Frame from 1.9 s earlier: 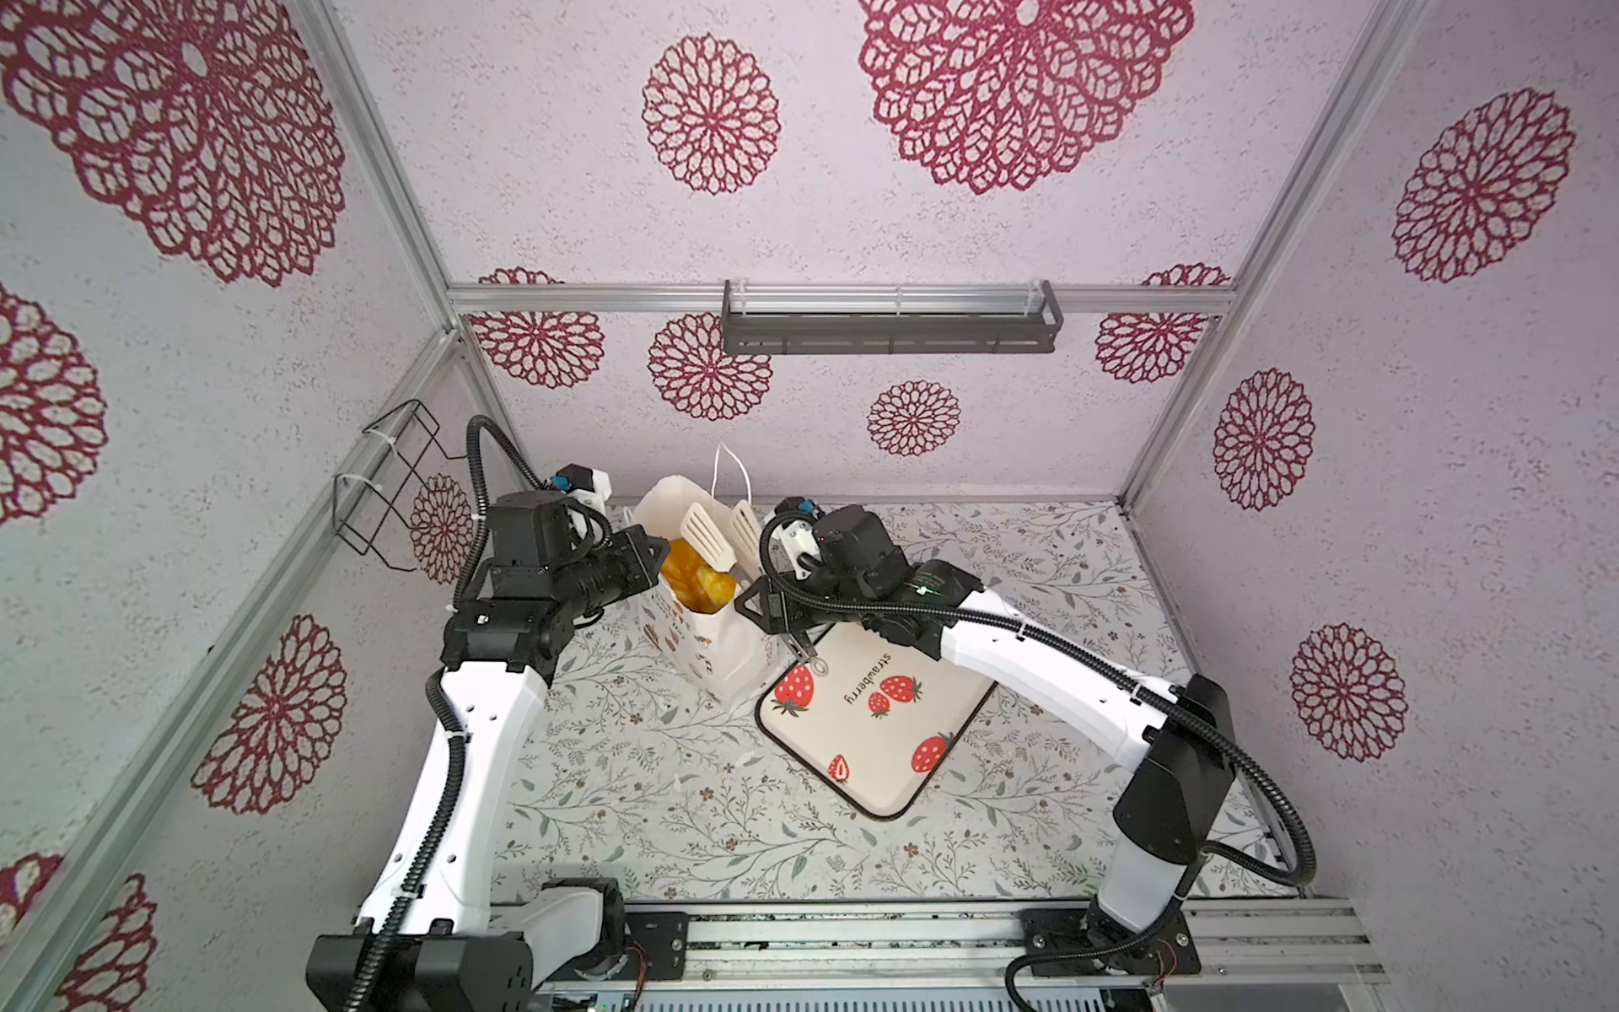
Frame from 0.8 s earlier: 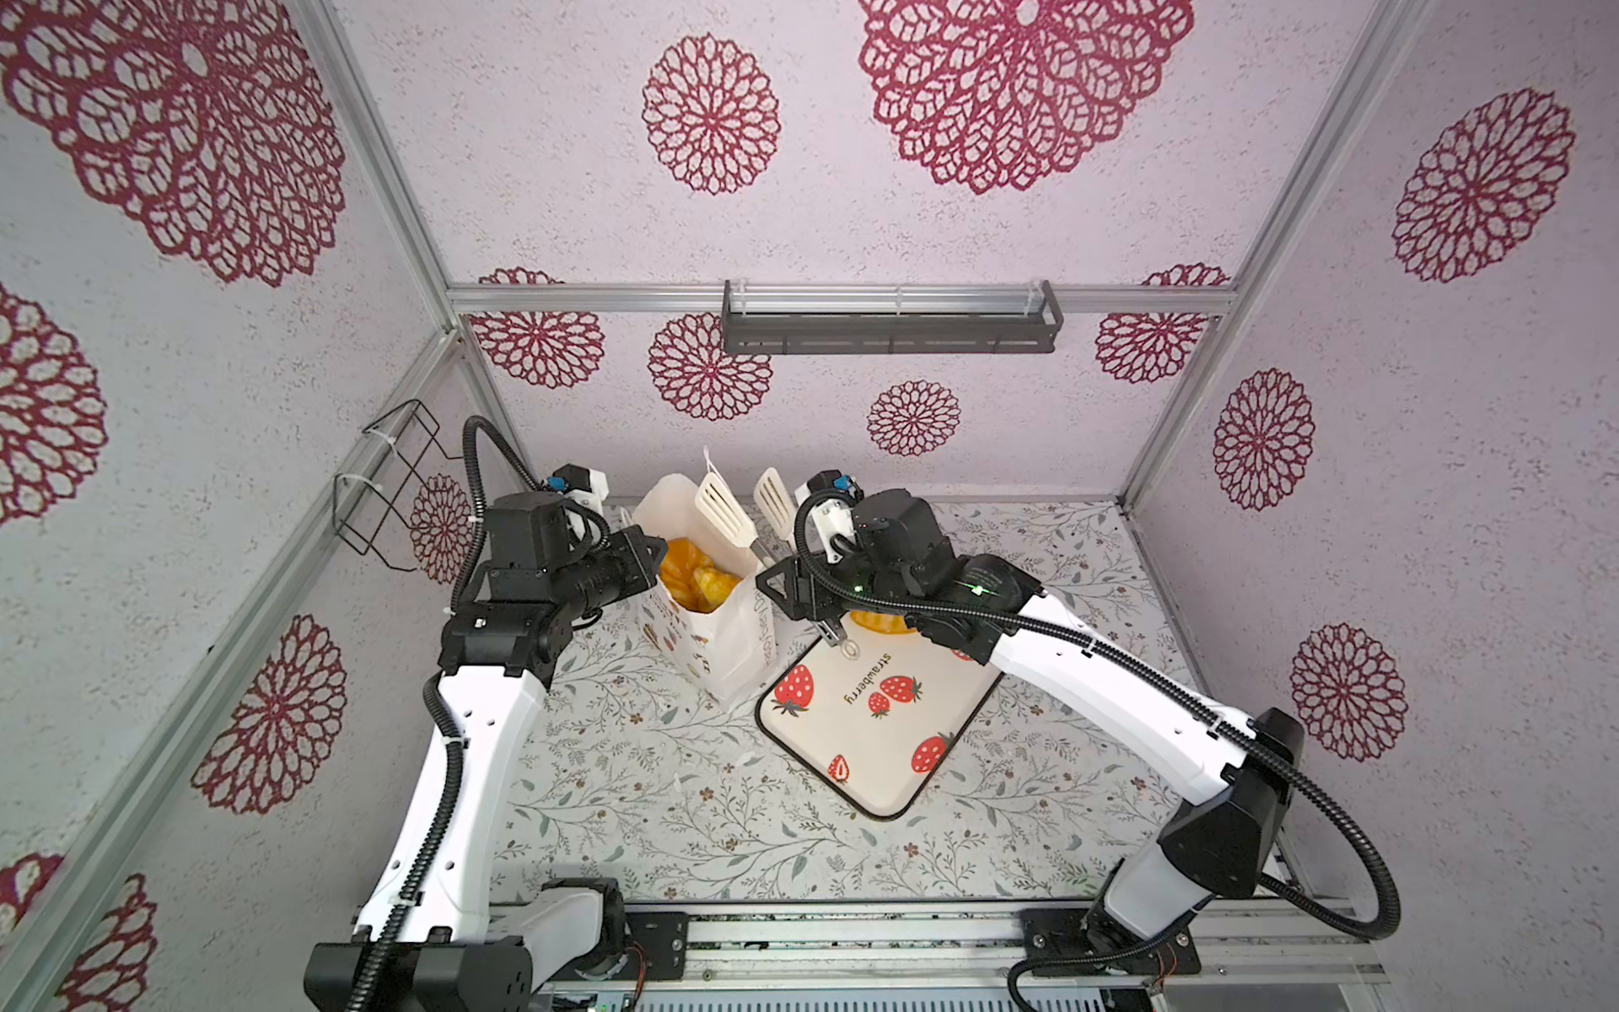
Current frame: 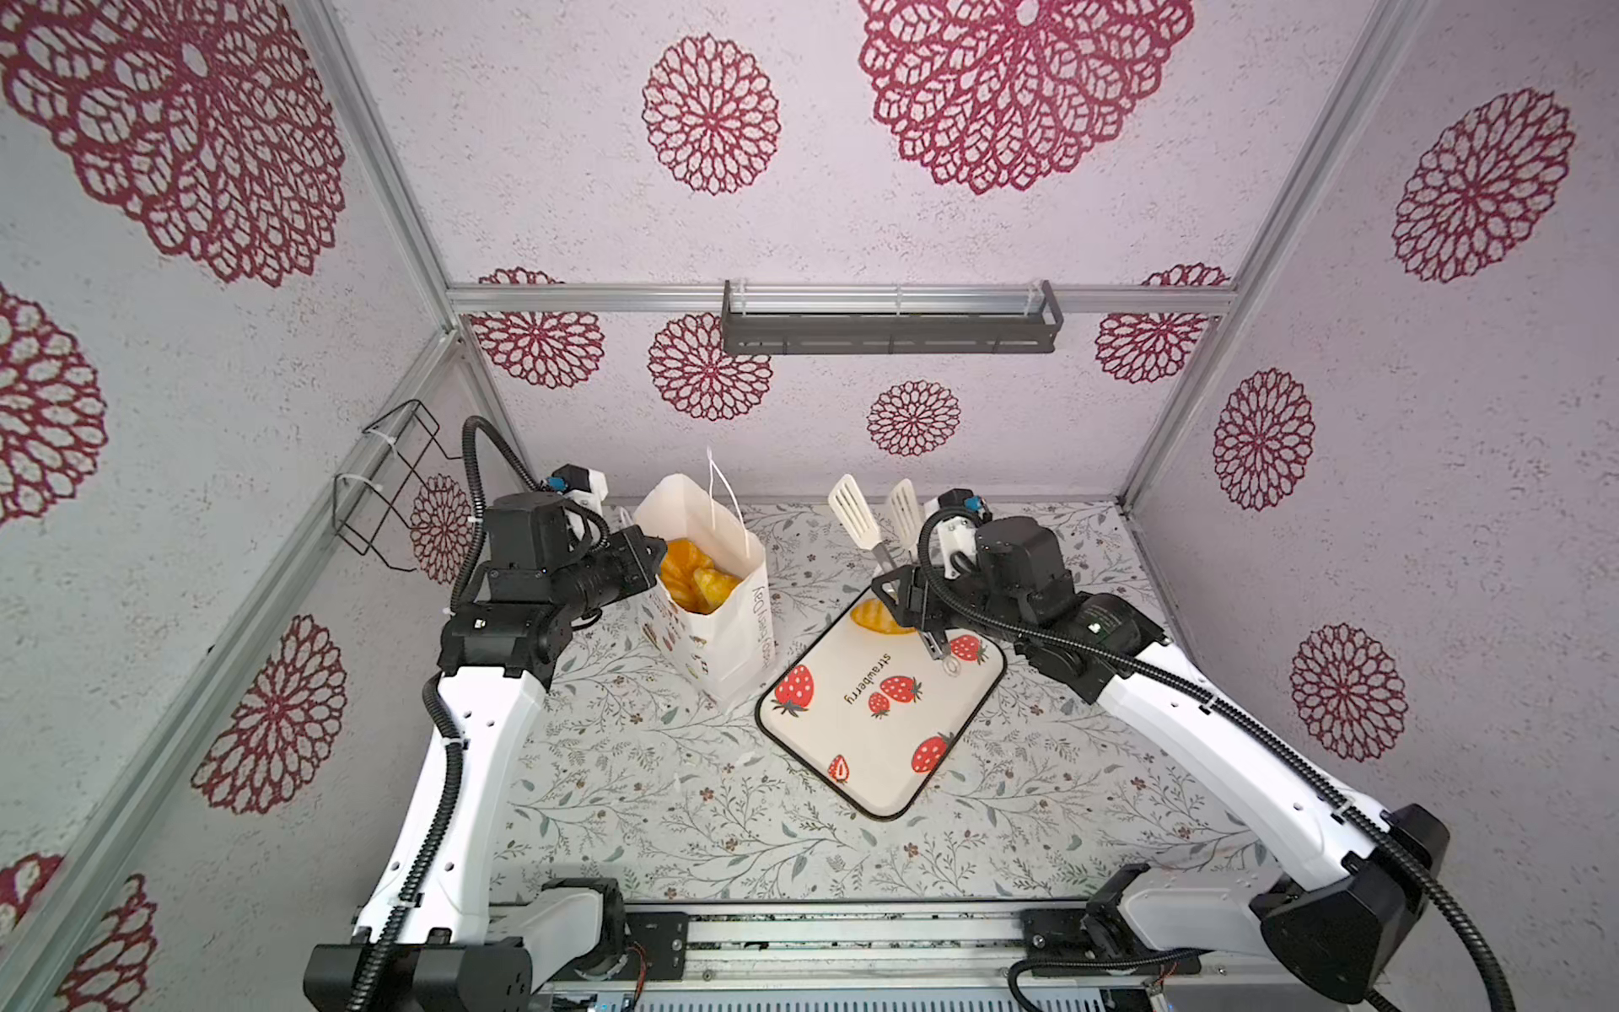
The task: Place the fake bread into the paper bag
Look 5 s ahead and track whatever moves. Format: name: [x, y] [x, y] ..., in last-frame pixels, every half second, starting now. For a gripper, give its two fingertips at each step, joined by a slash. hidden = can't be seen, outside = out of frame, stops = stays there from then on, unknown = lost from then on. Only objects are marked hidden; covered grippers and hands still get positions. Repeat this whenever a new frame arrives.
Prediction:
striped golden croissant: [893, 612] [893, 612] [893, 612] [893, 612] [893, 612] [893, 612] [893, 612] [891, 610] [892, 613] [887, 635] [880, 663]
robot's right gripper: [875, 583]/[909, 582] [908, 605]/[942, 607] [943, 637]/[977, 643] [957, 655]/[981, 665] [955, 663]/[973, 676] [945, 662]/[962, 676] [937, 660]/[952, 674] [934, 658]/[945, 669] [940, 662]/[942, 665] [936, 695]/[939, 698] [936, 735]/[943, 740]

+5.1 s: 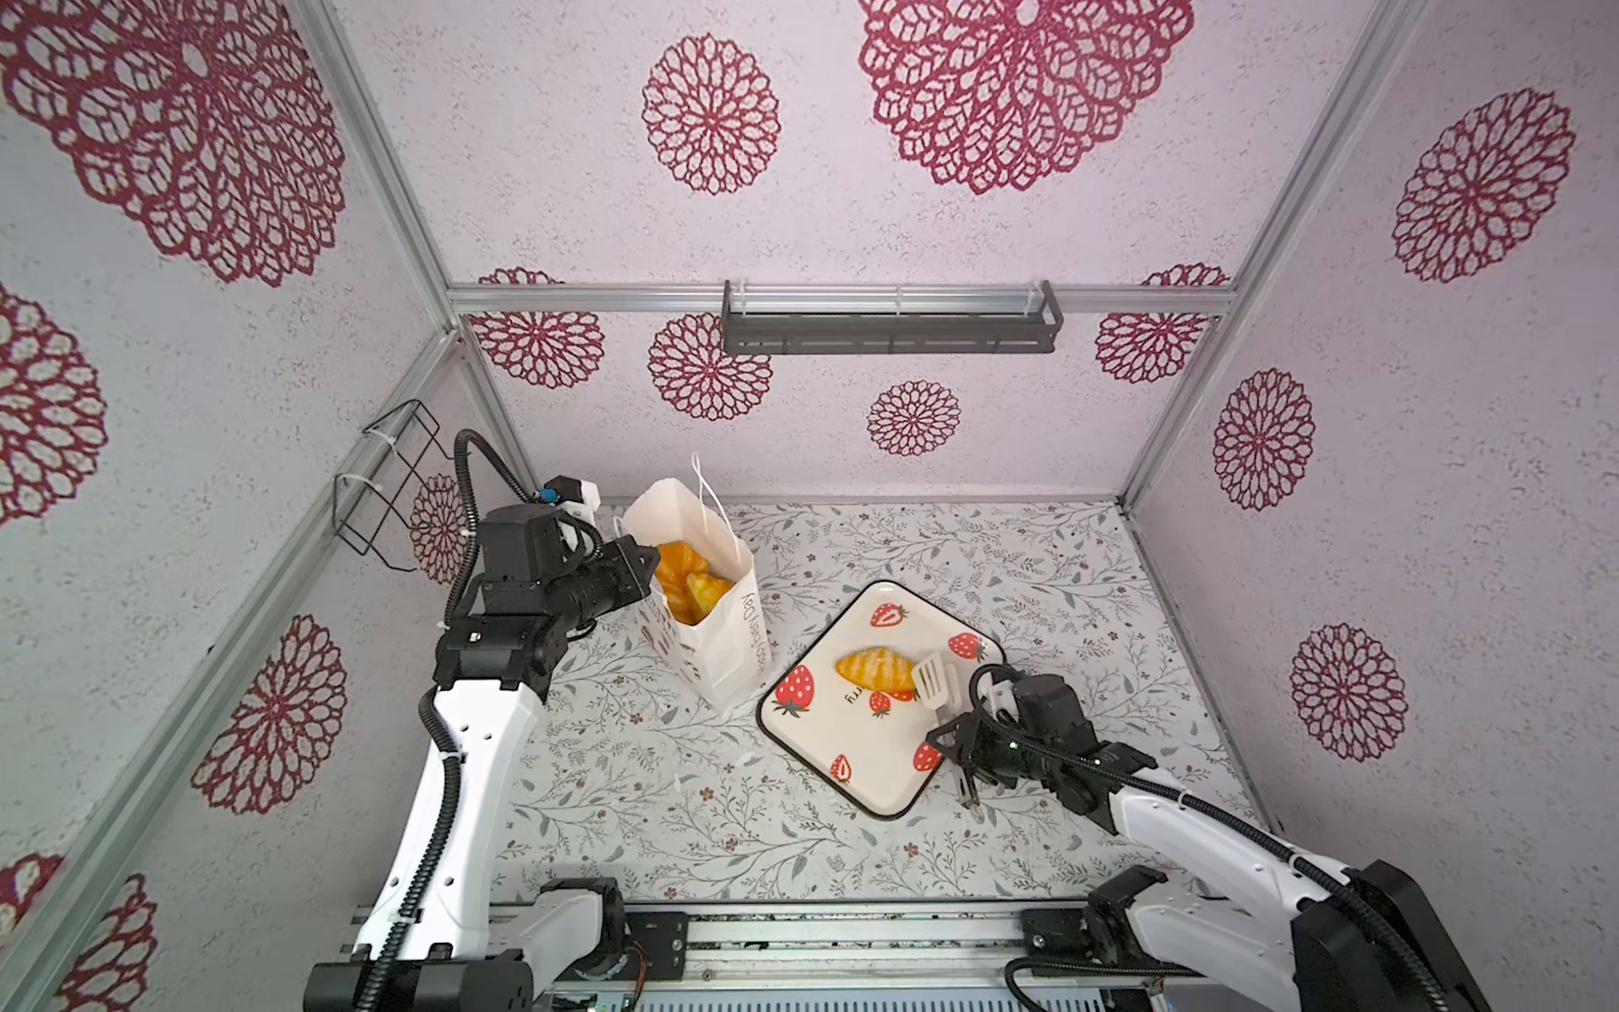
striped golden croissant: [878, 670] [870, 676] [870, 676] [875, 676] [867, 678] [860, 686] [860, 686] [860, 685] [861, 681] [865, 659] [858, 592]
robot's right gripper: [929, 741]/[940, 748] [920, 771]/[935, 778] [925, 743]/[945, 744] [929, 721]/[948, 725] [914, 744]/[932, 748] [912, 748]/[933, 749] [903, 733]/[930, 730] [887, 739]/[915, 733] [891, 737]/[914, 729] [903, 713]/[919, 707] [896, 661]/[912, 656]

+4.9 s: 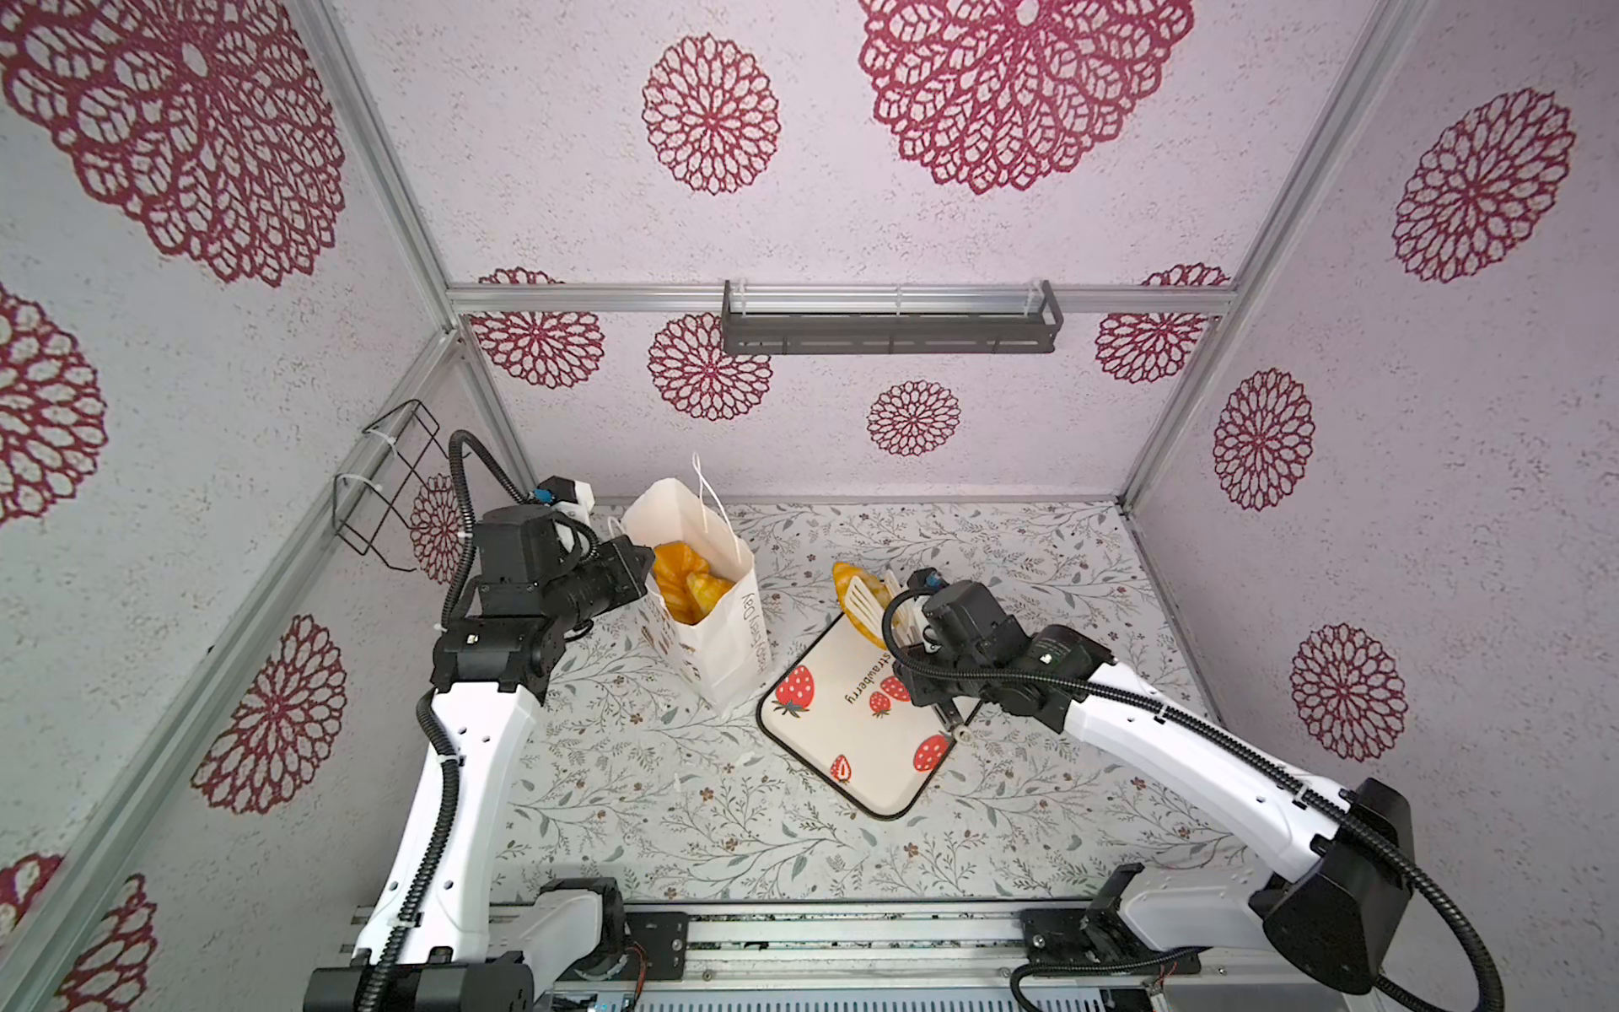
striped golden croissant: [863, 602] [842, 552] [773, 517] [735, 529] [709, 552] [683, 575] stops
robot's left gripper: [649, 555]/[650, 554] [641, 554]/[643, 553] [641, 554]/[643, 553] [630, 561]/[650, 551] [607, 573]/[650, 554] [592, 596]/[644, 573] [588, 645]/[640, 620] [578, 687]/[640, 651] [555, 686]/[618, 649] [548, 662]/[615, 636] [556, 635]/[622, 619]
robot's right gripper: [899, 670]/[915, 665] [883, 629]/[900, 624] [825, 588]/[842, 580] [743, 597]/[761, 586] [728, 607]/[749, 592] [727, 605]/[755, 587] [745, 597]/[771, 581] [871, 583]/[899, 572] [986, 620]/[1014, 620] [1029, 647]/[1055, 654] [1029, 633]/[1053, 641]

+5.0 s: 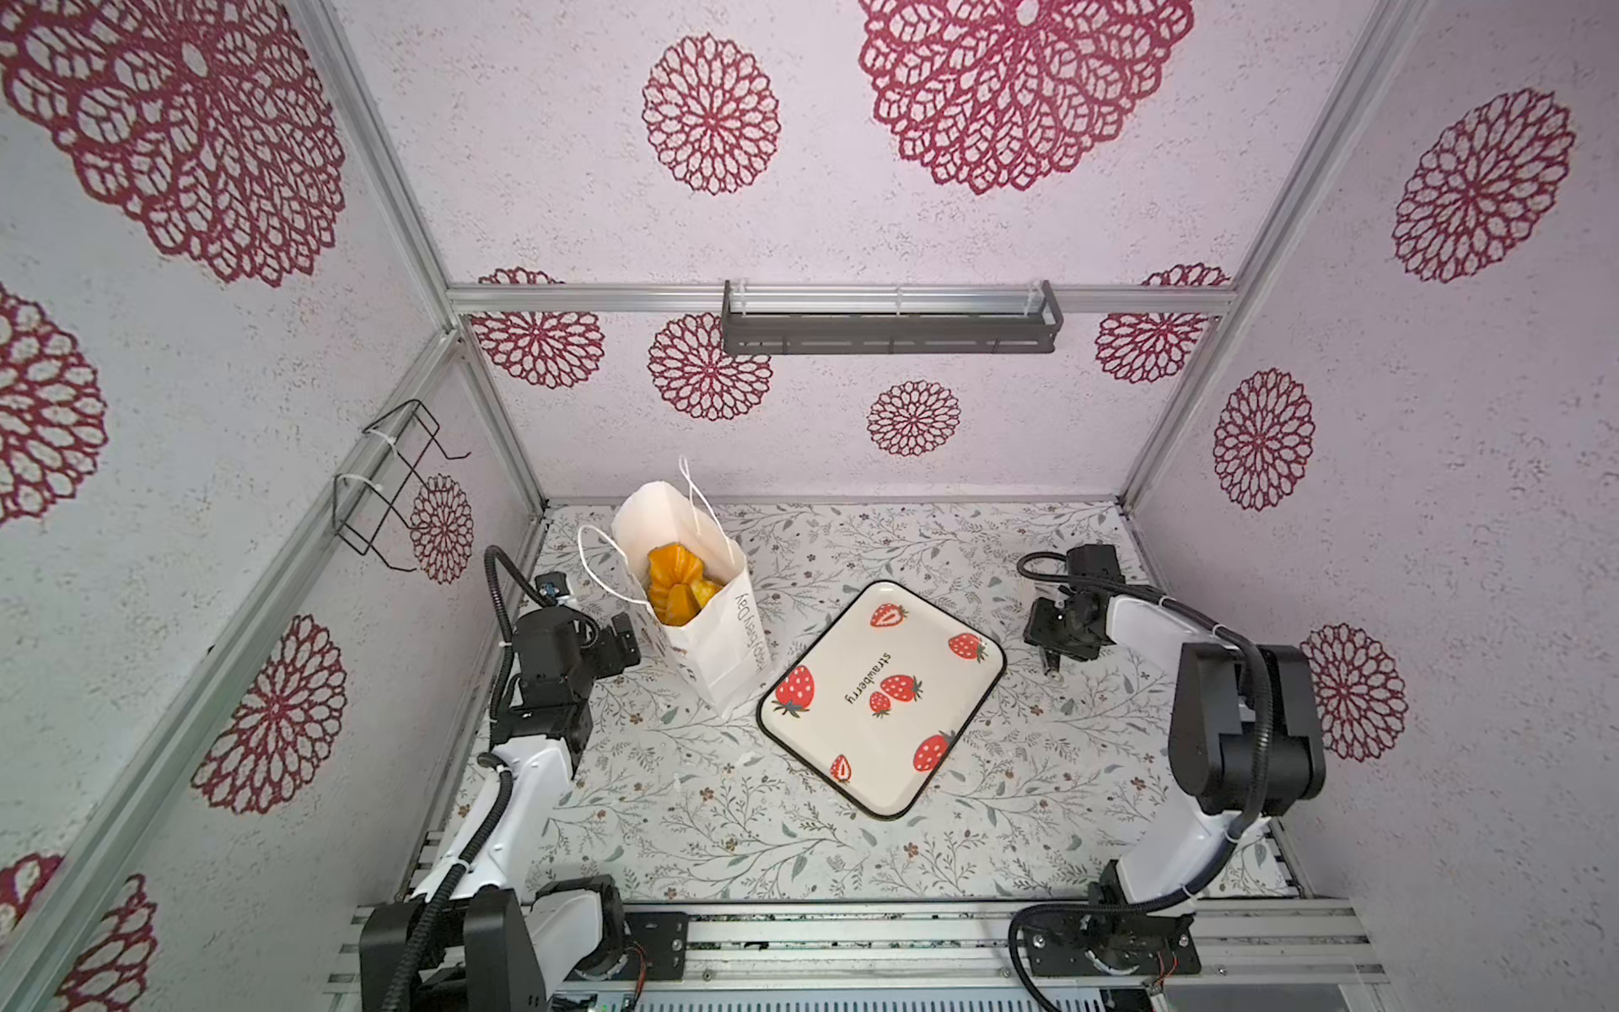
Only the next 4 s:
robot's left gripper: [556, 635]/[622, 619] [560, 634]/[625, 618] [563, 633]/[627, 618] [567, 631]/[631, 617] [587, 627]/[650, 621] stops
robot's right gripper: [1029, 633]/[1053, 641] [1027, 629]/[1054, 636] [1016, 624]/[1066, 636] [1025, 633]/[1085, 649] [1042, 640]/[1106, 656] stops

